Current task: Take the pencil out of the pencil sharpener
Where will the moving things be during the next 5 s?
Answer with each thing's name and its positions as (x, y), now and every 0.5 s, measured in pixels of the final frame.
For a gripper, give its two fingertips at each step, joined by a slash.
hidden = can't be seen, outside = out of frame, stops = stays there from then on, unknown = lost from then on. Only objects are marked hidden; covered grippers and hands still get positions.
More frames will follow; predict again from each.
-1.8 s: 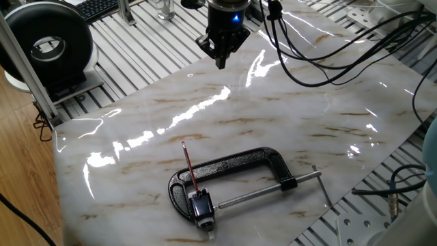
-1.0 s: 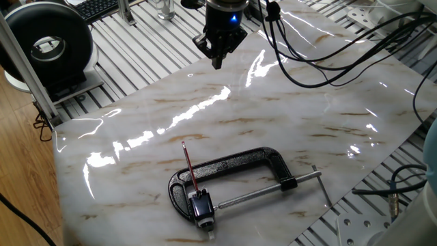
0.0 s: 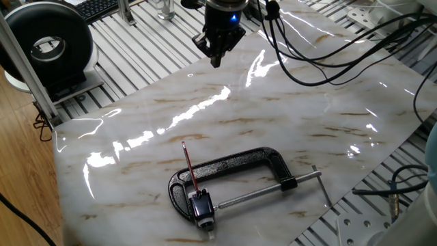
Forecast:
gripper: (214, 66)/(214, 65) (215, 65)/(215, 65) (214, 65)/(214, 65) (200, 75)/(201, 75) (191, 87)/(191, 87) (189, 95)/(194, 93) (169, 113)/(179, 110) (167, 120)/(176, 117) (171, 119)/(182, 115) (170, 119)/(183, 115) (174, 129)/(186, 125)

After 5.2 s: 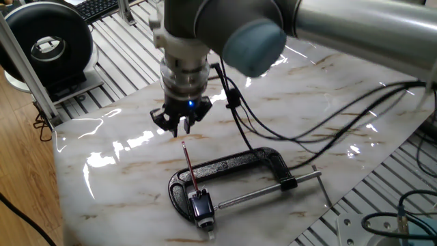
red pencil: (191, 169) (191, 169) (191, 169) (191, 169) (191, 169) (191, 169) (191, 170) (193, 171) (193, 170) (192, 164) (191, 154)
gripper: (174, 134)/(187, 131) (178, 142)/(190, 138) (179, 147)/(193, 143) (181, 151)/(194, 148) (181, 157)/(194, 154) (182, 162)/(194, 159) (185, 163)/(193, 161) (190, 162)/(191, 162) (190, 159)/(191, 159) (188, 151)/(188, 151) (184, 141)/(185, 141)

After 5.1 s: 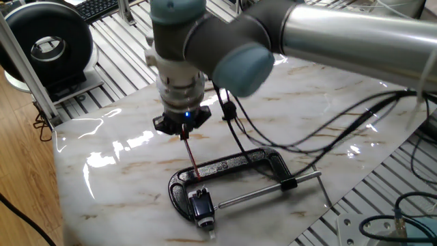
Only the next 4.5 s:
red pencil: (191, 152) (199, 142) (209, 131) (218, 121) (223, 118) (237, 108) (242, 109) (239, 113) stops
gripper: (184, 137)/(184, 137) (188, 121)/(188, 121) (198, 111)/(199, 111) (200, 112)/(201, 112) (209, 103)/(209, 103) (226, 95)/(227, 94) (225, 97)/(231, 94) (224, 98)/(231, 94) (228, 92)/(235, 88) (239, 82)/(244, 79)

